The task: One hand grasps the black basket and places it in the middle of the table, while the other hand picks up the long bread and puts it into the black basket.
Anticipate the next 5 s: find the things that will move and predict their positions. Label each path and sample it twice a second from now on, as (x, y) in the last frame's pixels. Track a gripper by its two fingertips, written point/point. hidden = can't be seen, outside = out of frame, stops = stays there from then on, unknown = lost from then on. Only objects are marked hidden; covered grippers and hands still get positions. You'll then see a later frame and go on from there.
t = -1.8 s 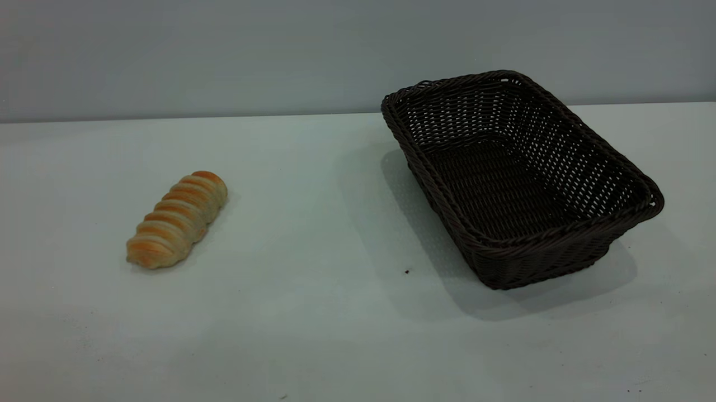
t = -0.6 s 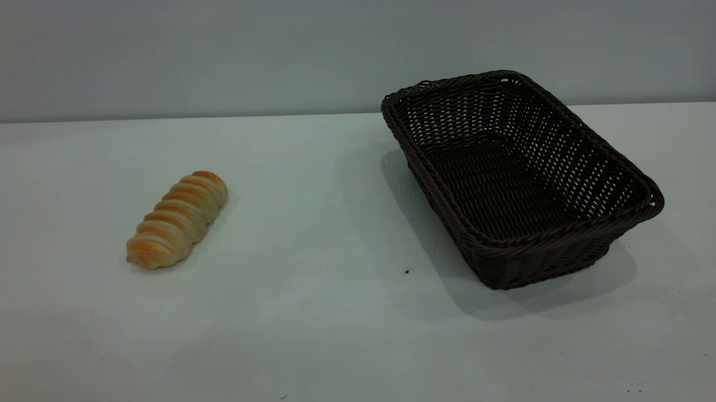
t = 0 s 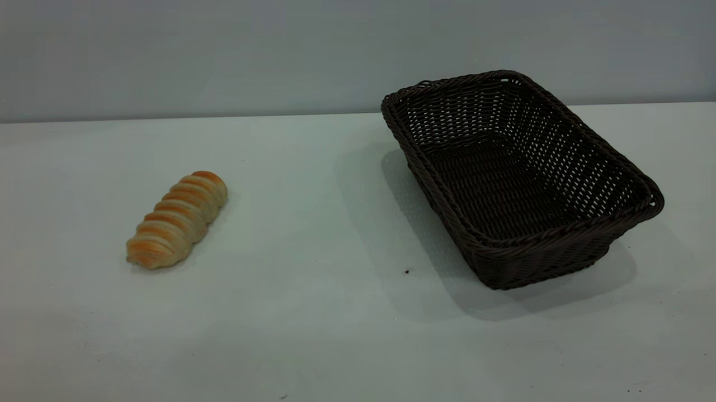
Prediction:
robot's right gripper: outside outside outside outside outside outside (715, 177)/outside (591, 193)/(648, 210) (582, 166)/(639, 192) (565, 203)/(618, 235) (552, 216)/(600, 248)

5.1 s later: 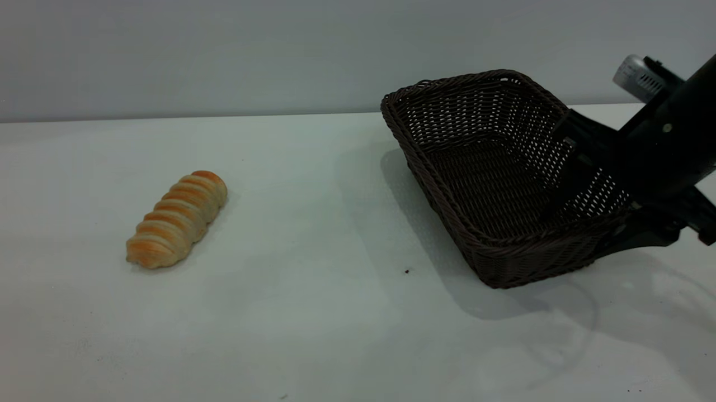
black wicker basket: (516, 178) (483, 180) (449, 182) (411, 197) (367, 227) (355, 237) stops
robot's right gripper: (549, 213)/(596, 246) (538, 212)/(575, 239) (559, 212)/(565, 216) (537, 196)/(544, 198) (482, 220)/(489, 222) (470, 219)/(495, 225) (521, 184)/(564, 196) (609, 105)/(656, 109) outside outside outside

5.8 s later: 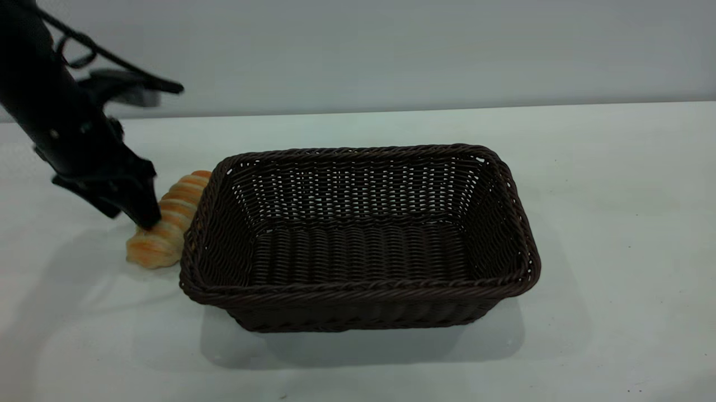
long ridged bread: (178, 220) (165, 187) (153, 153) (186, 174) (233, 212) (281, 250) (294, 260) stops
robot's left gripper: (117, 206)/(151, 218) (143, 231)/(170, 241) (140, 205)/(144, 207) (173, 99)/(177, 101) (258, 201)/(265, 206) (242, 145)/(278, 159) outside outside outside outside outside

